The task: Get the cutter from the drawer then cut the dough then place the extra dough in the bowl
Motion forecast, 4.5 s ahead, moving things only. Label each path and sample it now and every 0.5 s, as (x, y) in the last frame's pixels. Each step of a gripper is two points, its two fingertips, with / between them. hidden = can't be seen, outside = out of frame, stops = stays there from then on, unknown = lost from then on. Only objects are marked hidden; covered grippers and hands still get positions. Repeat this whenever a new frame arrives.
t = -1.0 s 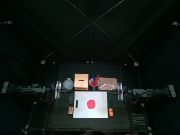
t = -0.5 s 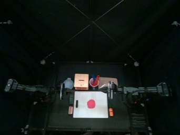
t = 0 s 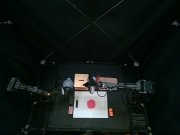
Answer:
left gripper: (72, 90)/(72, 91) (77, 92)/(78, 93) (79, 92)/(80, 93) (81, 92)/(81, 93) (81, 90)/(82, 91) (81, 88)/(83, 90) (81, 88)/(83, 90) (82, 89)/(82, 89) stops
right gripper: (83, 85)/(83, 84) (80, 83)/(80, 83) stops

